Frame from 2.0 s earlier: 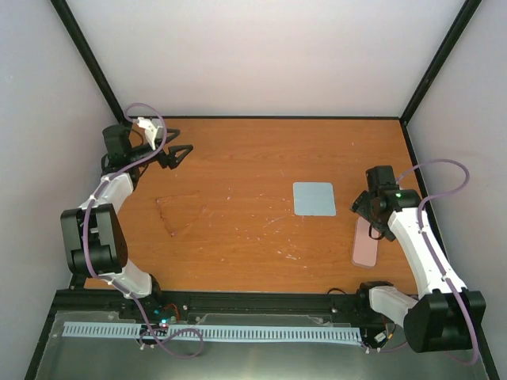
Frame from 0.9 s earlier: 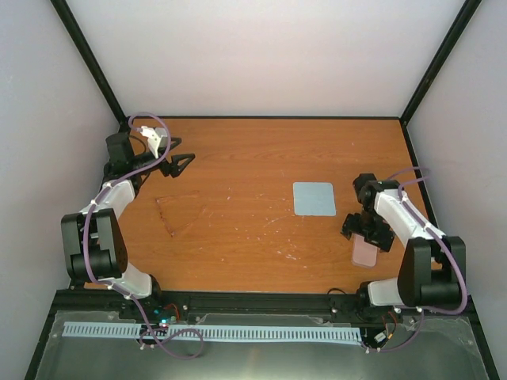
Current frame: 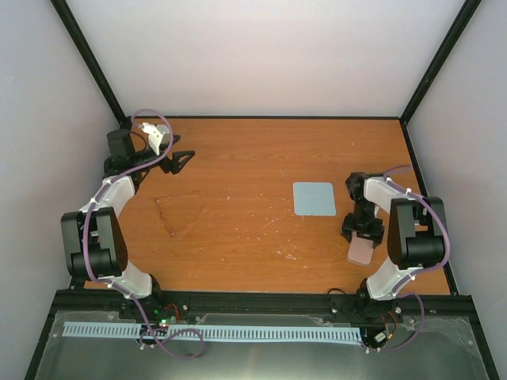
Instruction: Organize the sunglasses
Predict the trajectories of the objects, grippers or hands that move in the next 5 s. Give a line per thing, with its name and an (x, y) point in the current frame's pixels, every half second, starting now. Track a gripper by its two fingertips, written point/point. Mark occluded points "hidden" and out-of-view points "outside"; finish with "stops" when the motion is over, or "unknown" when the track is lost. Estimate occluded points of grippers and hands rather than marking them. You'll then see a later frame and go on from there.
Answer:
pink glasses case: (362, 241) (359, 237) (357, 234) (355, 234) (355, 234) (355, 234) (355, 234) (354, 234) (353, 218) (303, 181) (261, 175)
robot's left gripper: (181, 138)/(195, 153) (183, 139)/(197, 154) (184, 139)/(198, 154) (186, 139)/(199, 154) (186, 140)/(199, 155) (186, 141)/(199, 155) (188, 141)/(201, 156) (188, 141)/(201, 156) (200, 143)/(206, 152) (229, 146)/(230, 152) (242, 156)/(242, 156)
robot's right gripper: (350, 241)/(373, 246) (341, 226)/(368, 235) (344, 227)/(368, 234) (343, 223)/(370, 232) (343, 226)/(370, 234) (345, 230)/(366, 237) (344, 228)/(367, 235) (345, 228)/(366, 235) (345, 213)/(365, 221) (286, 182)/(301, 186) (252, 169)/(264, 171)

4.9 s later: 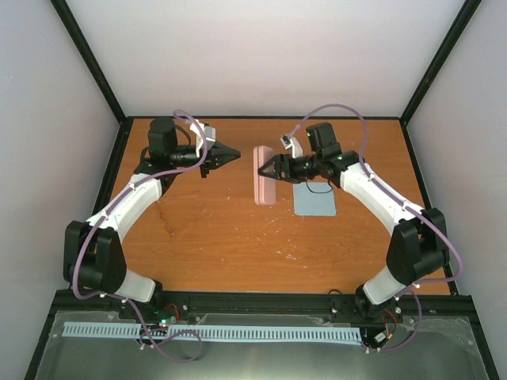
pink glasses case: (265, 175) (248, 176) (245, 175) (249, 175) (251, 180) (252, 187) (249, 200) (247, 207) (249, 205) (252, 203) (252, 192)
robot's left gripper: (241, 155)/(241, 155) (244, 159)/(244, 159) (242, 161)/(242, 161) (242, 166)/(242, 166) (231, 149)/(237, 169) (231, 151)/(237, 169) (236, 163)/(236, 185) (237, 171)/(234, 193) (239, 181)/(237, 191) (238, 182)/(238, 185) (239, 166)/(240, 169)
robot's right gripper: (260, 172)/(271, 175) (238, 173)/(250, 174) (242, 174)/(255, 175) (244, 170)/(257, 171) (252, 179)/(265, 179) (250, 184)/(260, 184) (248, 198)/(255, 201) (246, 205)/(251, 207) (242, 205)/(248, 207) (245, 201)/(252, 203) (313, 165)/(332, 169)

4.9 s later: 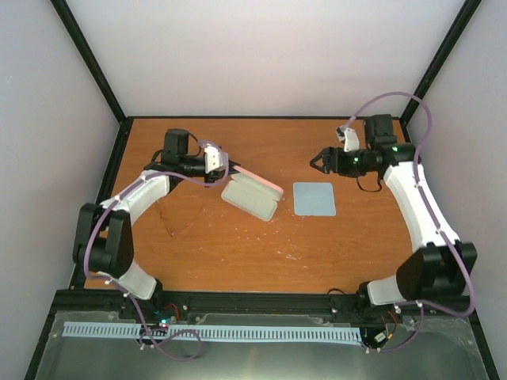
pink glasses case: (252, 194) (253, 184) (254, 175) stops
robot's left gripper: (240, 167)/(240, 170) (235, 157)/(236, 159) (235, 158)/(236, 160) (235, 159)/(238, 164) (232, 158)/(240, 170) (219, 135)/(232, 147) (218, 133)/(231, 144) (226, 133)/(238, 145) (230, 133)/(242, 146) (232, 135)/(243, 147) (250, 141)/(258, 154)
robot's right gripper: (310, 164)/(328, 167) (318, 173)/(337, 180) (322, 170)/(341, 178) (322, 170)/(341, 178) (327, 174)/(344, 181) (328, 188)/(338, 191) (328, 188)/(335, 189) (328, 185)/(336, 186) (328, 184)/(334, 184) (329, 185)/(330, 185) (335, 193)/(335, 193)

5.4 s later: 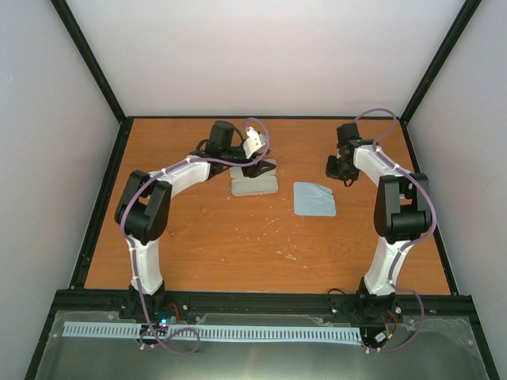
robot's left gripper: (270, 153)/(275, 167) (271, 155)/(276, 169) (269, 156)/(274, 171) (268, 157)/(273, 170) (269, 154)/(274, 168) (277, 162)/(282, 175) (280, 158)/(284, 172) (280, 158)/(285, 171) (283, 161)/(288, 174) (294, 162)/(298, 173) (295, 172)/(298, 180)
robot's right gripper: (335, 176)/(336, 177) (325, 188)/(332, 190) (324, 192)/(331, 194) (329, 193)/(329, 193) (332, 180)/(332, 180) (331, 180)/(332, 180) (327, 179)/(335, 180) (329, 181)/(332, 181) stops

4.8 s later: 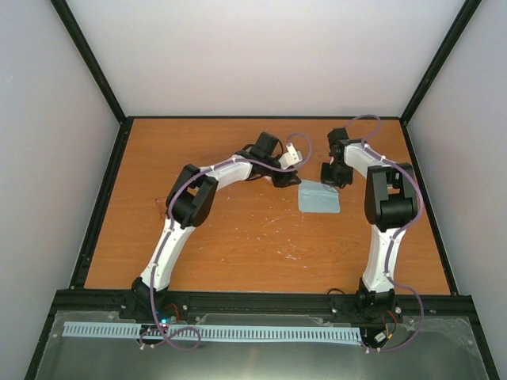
robot's left gripper: (297, 174)/(300, 182) (290, 170)/(293, 178) (288, 163)/(292, 172) (277, 153)/(280, 158) (247, 163)/(248, 163) (246, 173)/(247, 174) (245, 172)/(247, 174) (271, 163)/(274, 169) (301, 169)/(304, 177) (304, 174)/(307, 183) (305, 173)/(307, 182)

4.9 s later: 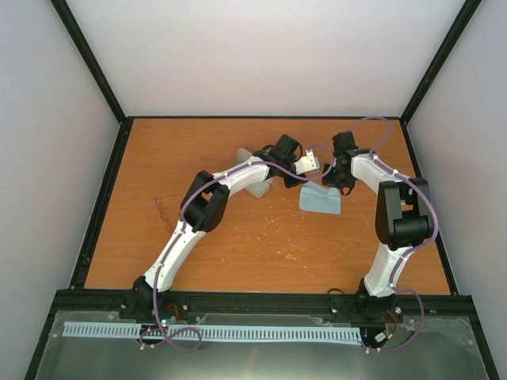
robot's left gripper: (304, 173)/(307, 182) (307, 175)/(309, 183) (307, 179)/(308, 185) (307, 181)/(308, 186) (309, 186)/(309, 186) (309, 183)/(309, 183) (308, 170)/(308, 170) (308, 180)/(310, 186) (312, 179)/(313, 188) (312, 183)/(313, 191) (316, 184)/(316, 189)

